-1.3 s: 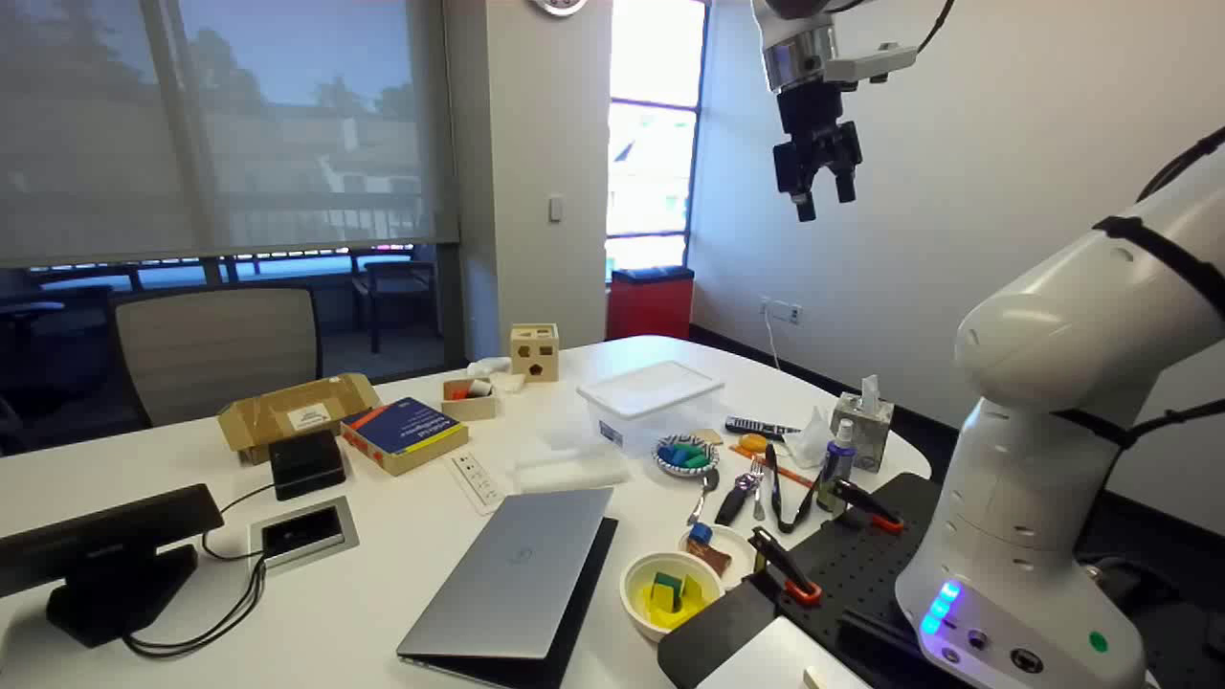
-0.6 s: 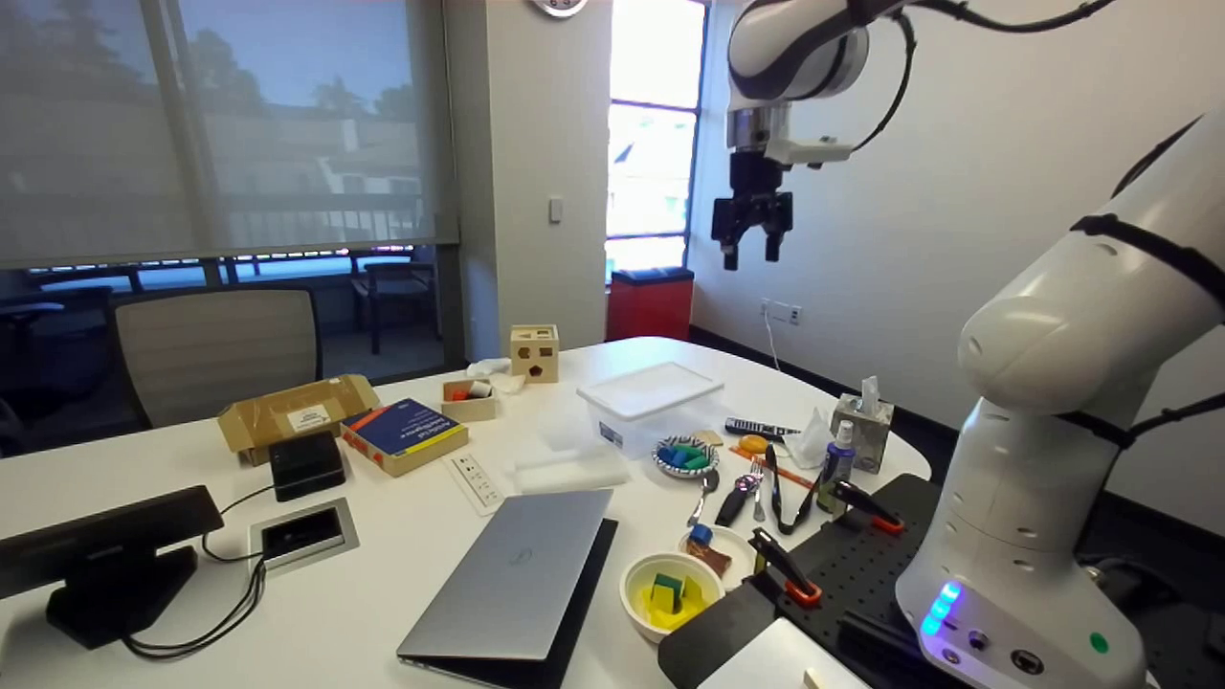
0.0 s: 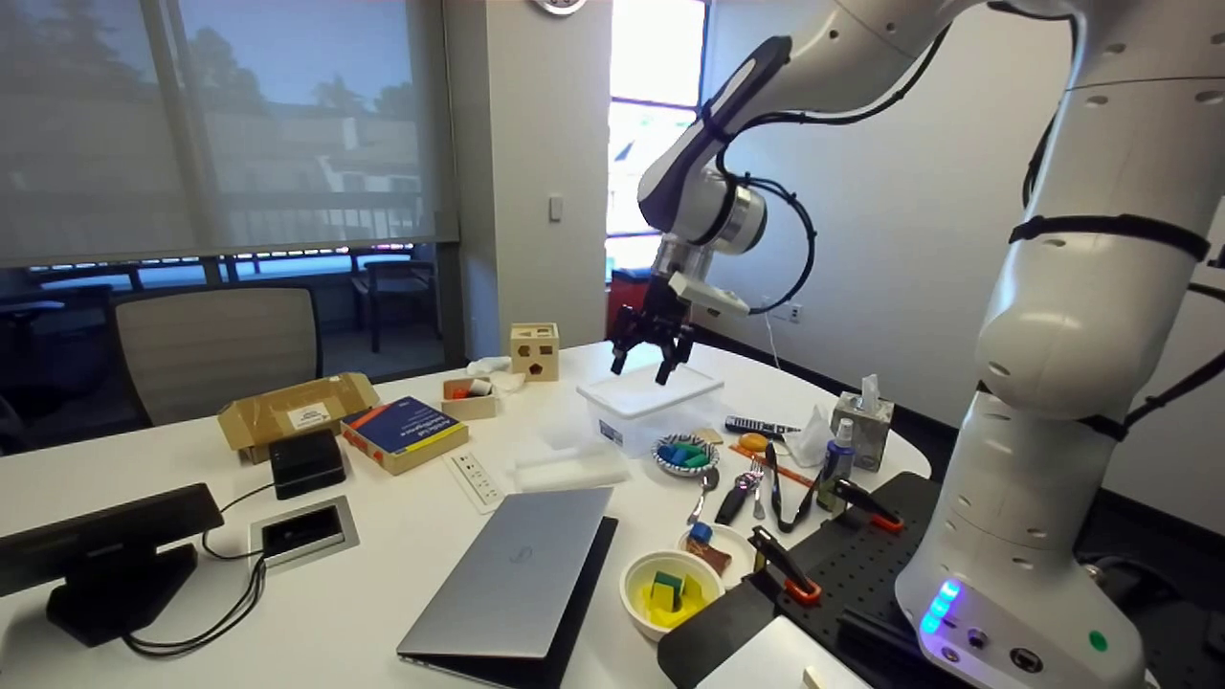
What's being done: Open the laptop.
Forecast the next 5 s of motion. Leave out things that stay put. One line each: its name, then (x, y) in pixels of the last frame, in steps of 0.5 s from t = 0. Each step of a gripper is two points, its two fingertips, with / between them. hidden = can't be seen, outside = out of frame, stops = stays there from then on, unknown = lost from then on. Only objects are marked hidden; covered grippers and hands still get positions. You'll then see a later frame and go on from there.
gripper: (657, 386)/(617, 376) (640, 449)/(598, 431) (635, 492)/(595, 466) (630, 531)/(592, 501) (608, 526)/(574, 495) (595, 523)/(563, 491) (589, 524)/(560, 491) (584, 521)/(557, 488) (581, 519)/(555, 489) (567, 506)/(541, 478) (564, 503)/(540, 475)

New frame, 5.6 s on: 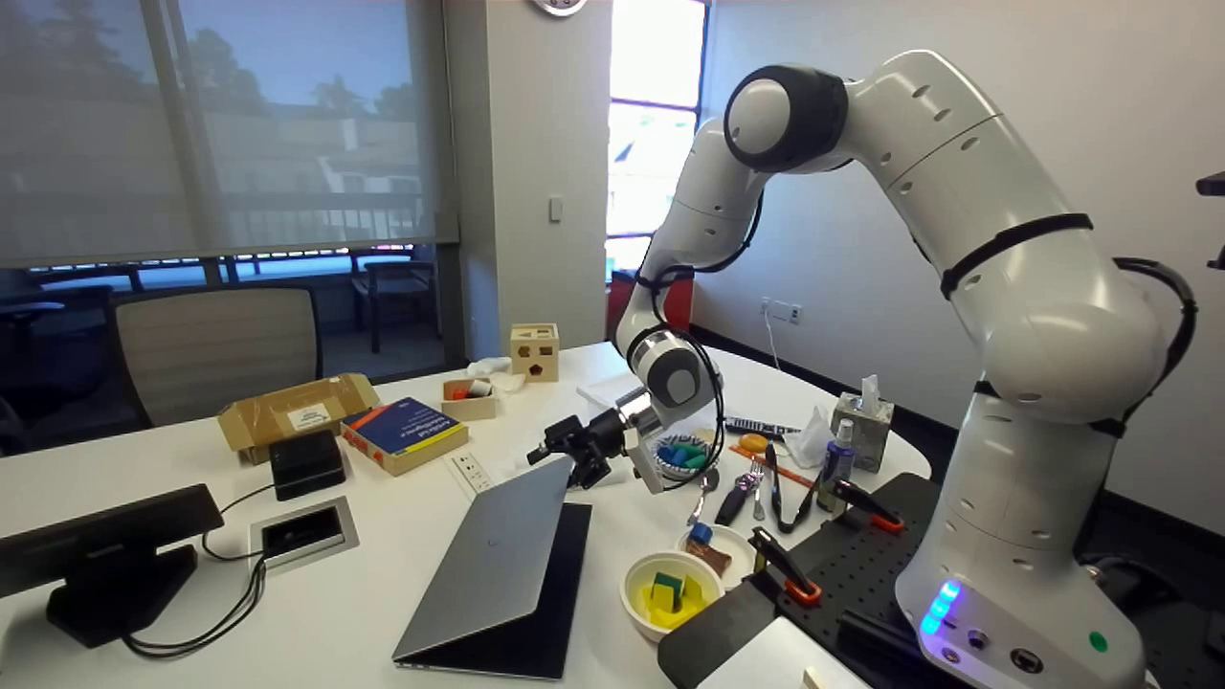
silver laptop: (498, 574) (494, 571) (488, 568) (482, 565) (478, 563) (477, 562) stops
gripper: (554, 491)/(532, 465) (545, 483)/(525, 459) (534, 478)/(515, 456) (520, 468)/(503, 447) (513, 463)/(496, 441) (505, 459)/(489, 437) (494, 455)/(480, 435) (484, 455)/(471, 436) (471, 456)/(460, 438) (451, 456)/(442, 432) (433, 453)/(424, 423)

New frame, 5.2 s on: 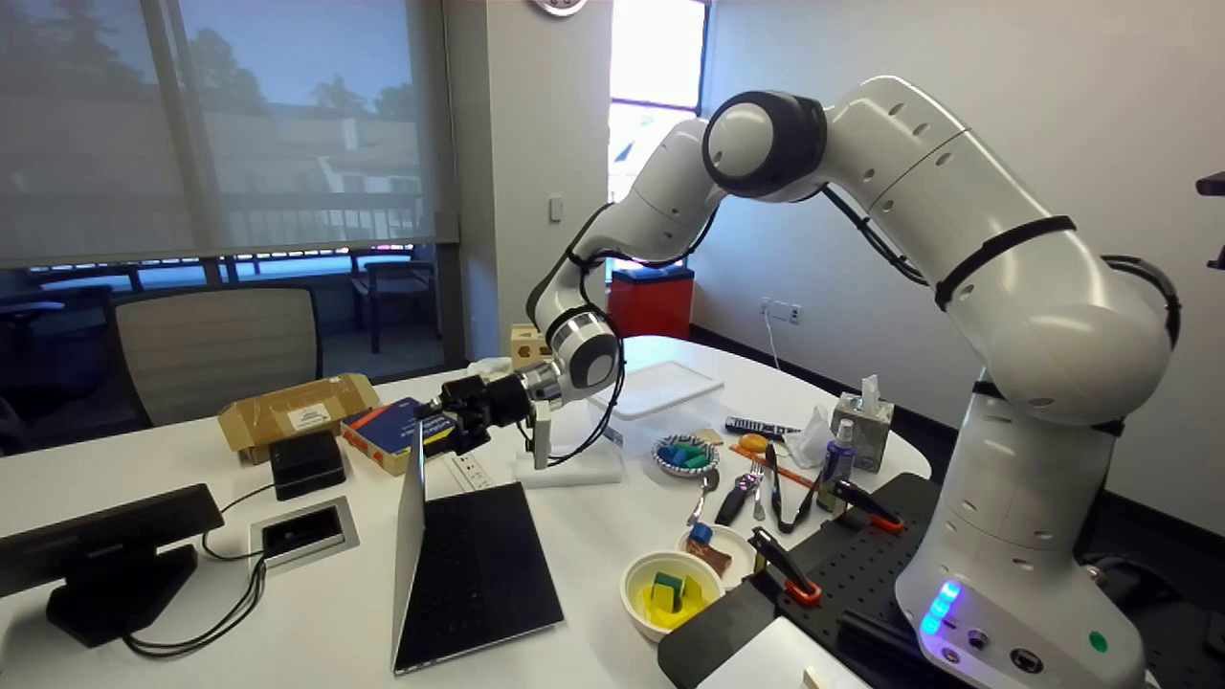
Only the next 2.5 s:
gripper: (426, 453)/(417, 421) (403, 451)/(395, 415) (374, 455)/(366, 415) (370, 450)/(362, 411) (438, 425)/(429, 392) (530, 444)/(510, 423)

